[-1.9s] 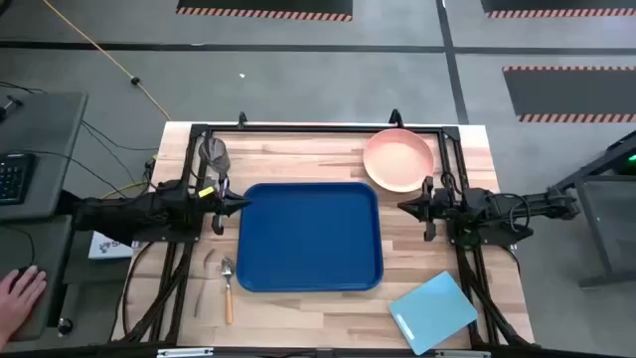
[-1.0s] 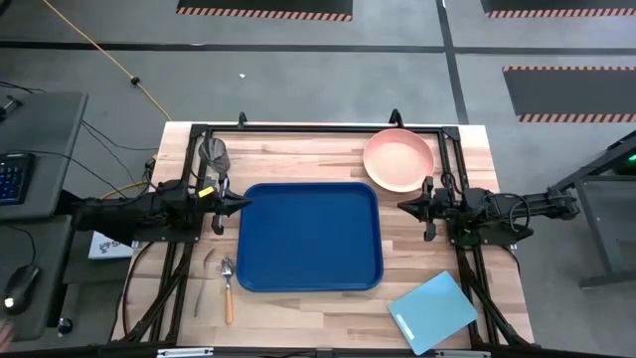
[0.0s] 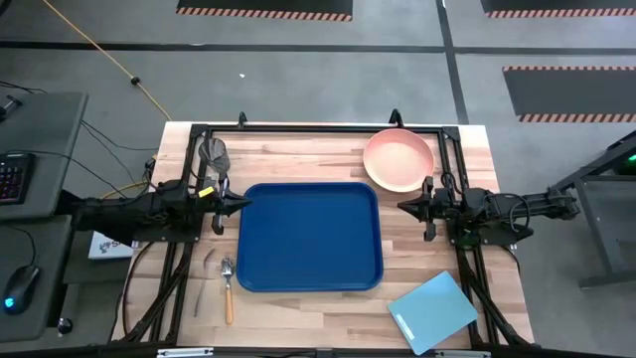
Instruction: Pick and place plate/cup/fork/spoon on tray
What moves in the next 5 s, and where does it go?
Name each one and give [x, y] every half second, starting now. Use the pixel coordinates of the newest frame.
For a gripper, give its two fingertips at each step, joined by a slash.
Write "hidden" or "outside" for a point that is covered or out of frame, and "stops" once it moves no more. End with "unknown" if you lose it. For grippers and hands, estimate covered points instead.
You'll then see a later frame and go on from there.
robot's left gripper: [252, 202]/[252, 202] [252, 202]/[252, 202] [252, 202]/[252, 202] [252, 202]/[252, 202] [252, 202]/[252, 202] [252, 202]/[252, 202] [251, 201]/[251, 201] [236, 159]/[236, 159] [264, 158]/[270, 162] [218, 154]/[233, 158] [215, 150]/[229, 153]

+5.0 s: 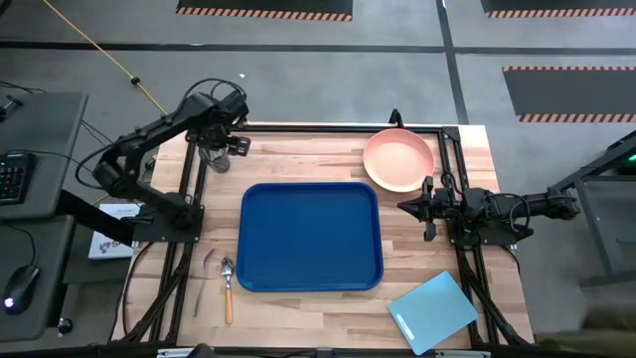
translucent gray cup: [215, 155] [215, 155] [212, 151] [246, 141] [256, 202] [259, 224] [258, 220] [258, 216] [259, 207] stops
robot's left gripper: [215, 150]/[229, 153] [216, 156]/[230, 160] [219, 154]/[220, 154] [259, 154]/[259, 154] [255, 218]/[255, 218] [255, 211]/[255, 211] [259, 214]/[259, 215] [253, 209]/[255, 218] [260, 188]/[264, 202] [279, 148]/[286, 156] [265, 134]/[269, 142]
robot's right gripper: [397, 205]/[397, 205] [397, 205]/[397, 205] [397, 205]/[397, 205] [397, 205]/[397, 205] [397, 205]/[397, 205] [397, 205]/[397, 205] [397, 205]/[397, 205] [397, 205]/[397, 205] [397, 205]/[397, 205] [397, 206]/[397, 205] [411, 189]/[411, 189]

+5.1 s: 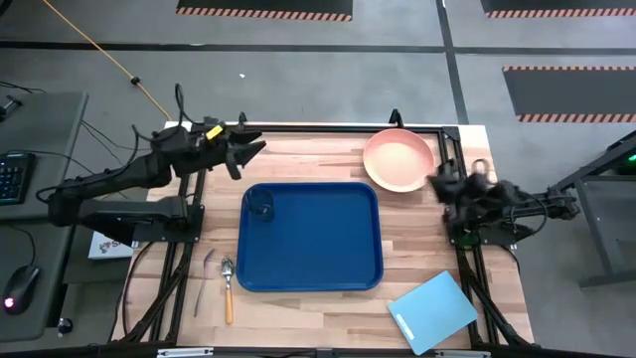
pink plate: [399, 160] [399, 160] [399, 160] [399, 160] [399, 160] [398, 161] [386, 159] [365, 170] [341, 204] [317, 239] [317, 239]
robot's left gripper: [262, 134]/[265, 143] [250, 131]/[253, 141] [250, 132]/[253, 142] [250, 132]/[253, 142] [250, 132]/[253, 142] [250, 132]/[254, 142] [249, 129]/[253, 139] stops
robot's right gripper: [428, 174]/[428, 174] [429, 149]/[429, 149] [399, 137]/[399, 137] [383, 169]/[384, 168] [377, 192]/[387, 184] [385, 196]/[392, 188] [397, 183]/[397, 182] [358, 220]/[358, 220] [342, 261]/[342, 261] [340, 272]/[337, 265] [365, 238]/[364, 227]

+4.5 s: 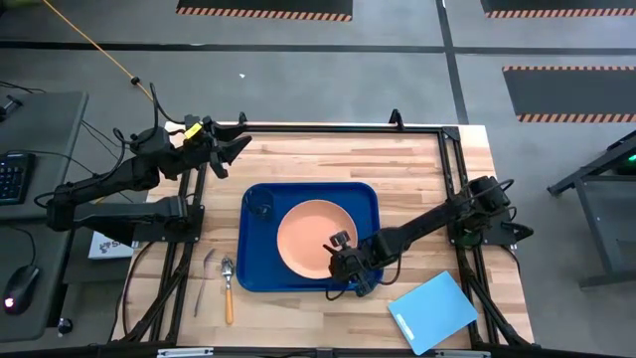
fork with teal handle: [204, 282] [204, 282] [204, 282] [204, 282] [204, 282] [204, 282] [204, 282] [204, 282] [204, 282] [206, 274] [232, 252]
robot's left gripper: [248, 127]/[251, 137] [248, 128]/[251, 137] [248, 127]/[251, 136] [248, 127]/[251, 136] [248, 127]/[251, 136] [256, 164]/[259, 172] [209, 245]/[221, 250] [197, 257]/[209, 264] [198, 256]/[210, 261] [206, 260]/[207, 261] [205, 265]/[205, 265]
robot's right gripper: [340, 272]/[337, 265] [365, 238]/[364, 227] [368, 235]/[368, 235] [361, 235]/[361, 235] [356, 238]/[356, 238] [388, 206]/[388, 206] [391, 200]/[391, 200] stops

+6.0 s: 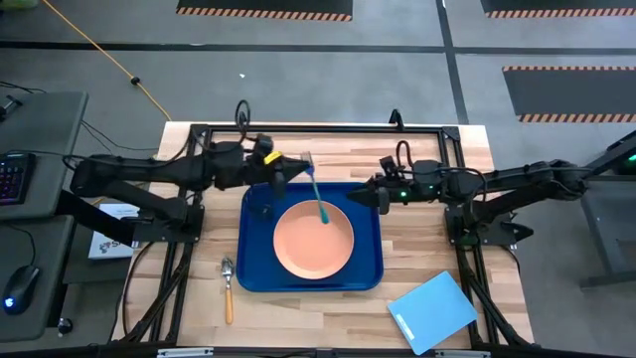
fork with teal handle: [317, 189] [323, 191] [327, 193] [333, 191] [347, 194] [363, 218] [366, 231] [362, 236] [363, 238] [366, 246] [367, 248]
robot's left gripper: [310, 165]/[310, 165] [323, 170]/[323, 170] [323, 170]/[323, 170] [323, 168]/[324, 169] [293, 137]/[294, 145] [271, 123]/[272, 131] stops
robot's right gripper: [345, 196]/[346, 192] [331, 215]/[332, 210] [328, 217]/[329, 214] [331, 216]/[331, 216] [361, 209]/[361, 209] [370, 239]/[370, 239] [361, 249]/[361, 249] [358, 253]/[358, 253] [358, 254]/[362, 254] [366, 257]/[372, 258] [372, 238]/[379, 237]

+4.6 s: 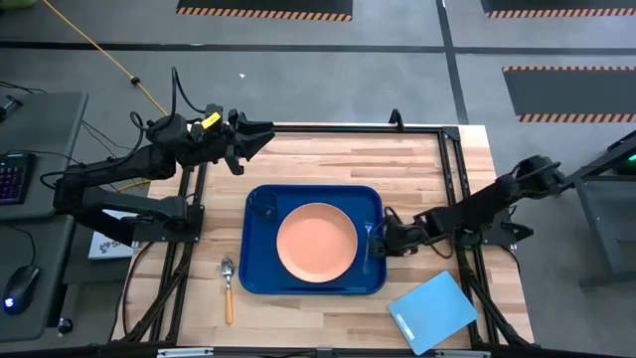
robot's right gripper: [371, 254]/[378, 254] [368, 235]/[374, 234] [364, 232]/[364, 232] [361, 252]/[361, 251] [365, 255]/[365, 255] [368, 256]/[368, 256] [366, 256]/[366, 256] [360, 265]/[360, 265] [363, 268]/[363, 268] [370, 259]/[370, 259] [389, 229]/[389, 229]

